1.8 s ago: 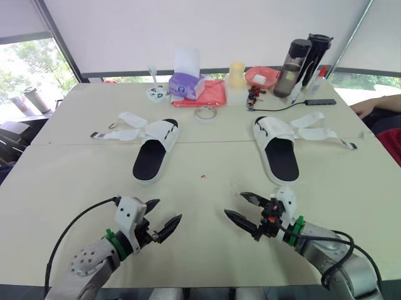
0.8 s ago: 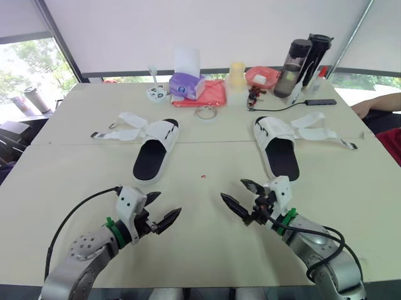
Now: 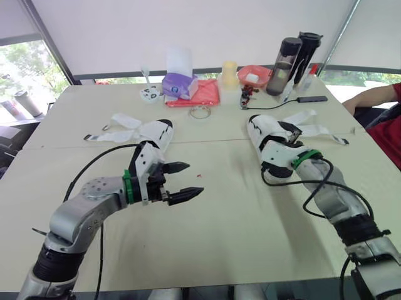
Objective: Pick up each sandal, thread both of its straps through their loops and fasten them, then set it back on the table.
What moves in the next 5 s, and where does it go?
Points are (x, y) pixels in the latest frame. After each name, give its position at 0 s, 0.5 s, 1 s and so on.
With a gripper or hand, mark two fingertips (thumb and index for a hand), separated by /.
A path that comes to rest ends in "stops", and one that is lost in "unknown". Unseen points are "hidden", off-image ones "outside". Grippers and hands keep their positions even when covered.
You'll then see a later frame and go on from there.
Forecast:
white sandal with black insole: (270, 146) (268, 146) (260, 158) (251, 171) (243, 184) (239, 188) (238, 188) (239, 188) (240, 189) stops
left gripper: (190, 165)/(204, 188) (190, 170)/(205, 192) (189, 169)/(204, 191) (189, 169)/(204, 191) (189, 168)/(203, 190) (190, 168)/(205, 188) (185, 171)/(196, 187) (188, 178)/(192, 188) (204, 189)/(201, 194) (213, 195)/(210, 200) (214, 196)/(211, 201)
right gripper: (278, 121)/(263, 139) (280, 122)/(266, 132) (261, 139)/(253, 148) (242, 157)/(240, 165) (223, 174)/(226, 181) (219, 187)/(223, 189) (239, 170)/(239, 183) (264, 147)/(253, 166) (268, 132)/(259, 148) (236, 129)/(246, 145) (241, 132)/(246, 141)
human hand: (352, 115)/(343, 109) (348, 114)/(340, 107) (346, 113)/(337, 107) (343, 112)/(335, 106) (341, 111)/(332, 105) (342, 111)/(333, 105) (341, 112)/(332, 105) (341, 112)/(332, 106) (343, 113)/(334, 106) stops

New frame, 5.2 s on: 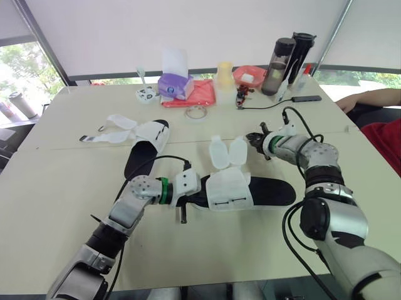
left gripper: (214, 196)/(211, 201) (214, 196)/(211, 201) (214, 197)/(211, 202) (214, 198)/(211, 203) (214, 199)/(212, 203) (214, 195)/(212, 199) (214, 192)/(212, 196) (215, 187)/(213, 192) stops
right gripper: (246, 136)/(248, 139) (242, 104)/(244, 107) (223, 177)/(222, 182) (238, 200)/(234, 212) (247, 218)/(240, 234) (232, 218)/(228, 228) (217, 218)/(216, 222) (219, 207)/(218, 209) (235, 181)/(235, 183) (243, 182)/(243, 184) (243, 186)/(243, 187)
human hand: (345, 113)/(336, 106) (345, 113)/(336, 106) (346, 114)/(337, 107) (348, 115)/(340, 108) (350, 116)/(341, 109) stops

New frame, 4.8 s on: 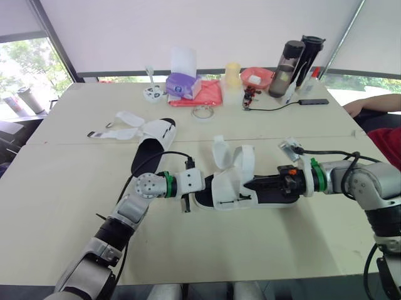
white sandal with black insole: (246, 188) (246, 188) (248, 192) (250, 195) (251, 199) (251, 202) (253, 207) (253, 209) (253, 212) stops
right gripper: (244, 184)/(244, 186) (241, 187)/(241, 189) (243, 190)/(243, 192) (242, 193)/(242, 194) (240, 196)/(240, 198) (240, 201)/(240, 203) (239, 202)/(239, 204) (238, 203)/(238, 205) (236, 204)/(236, 206) (233, 204)/(233, 206) (231, 203)/(231, 206)

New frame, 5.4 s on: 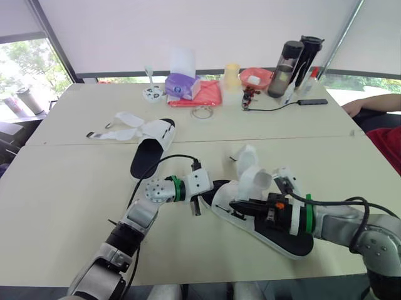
left gripper: (224, 186)/(221, 191) (221, 201)/(218, 205) (221, 202)/(218, 207) (222, 202)/(218, 207) (222, 202)/(219, 207) (222, 204)/(219, 208) (222, 206)/(219, 210) (223, 208)/(220, 212) (226, 209)/(223, 214) stops
right gripper: (230, 202)/(229, 205) (236, 204)/(236, 207) (237, 210)/(236, 212) (235, 214)/(235, 217) (238, 215)/(231, 223) (248, 225)/(237, 242) (255, 232)/(241, 252) (248, 227)/(239, 241) (247, 233)/(247, 238) (253, 255)/(252, 259) (253, 280)/(252, 283)
human hand: (352, 117)/(343, 110) (353, 118)/(344, 111) (354, 118)/(345, 111) (353, 120)/(344, 113) (352, 121)/(343, 114) (354, 122)/(345, 115) stops

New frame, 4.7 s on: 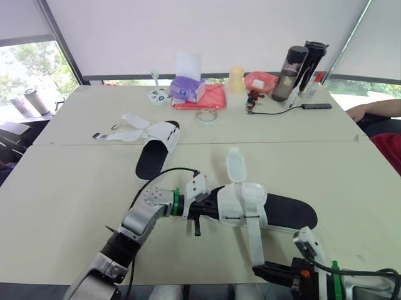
right gripper: (253, 266)/(253, 270) (253, 289)/(252, 292) (255, 250)/(253, 253) (257, 210)/(254, 215) (259, 171)/(256, 176) (259, 171)/(257, 174) (259, 169)/(258, 172) (260, 159)/(260, 162) (260, 151)/(260, 154) (258, 158)/(257, 160) (257, 171)/(257, 173)

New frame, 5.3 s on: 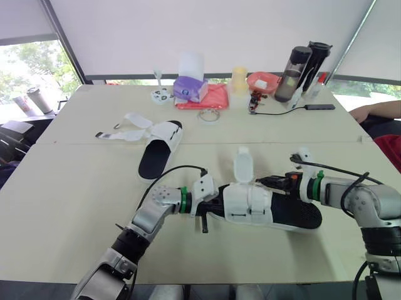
right gripper: (256, 179)/(257, 181) (253, 148)/(256, 152) (246, 146)/(250, 150) (232, 146)/(240, 152) (233, 140)/(238, 145) (235, 150)/(236, 153) (239, 169)/(233, 183) (254, 166)/(241, 193) (259, 163)/(247, 182) (242, 174)/(235, 194) (237, 184)/(234, 204)

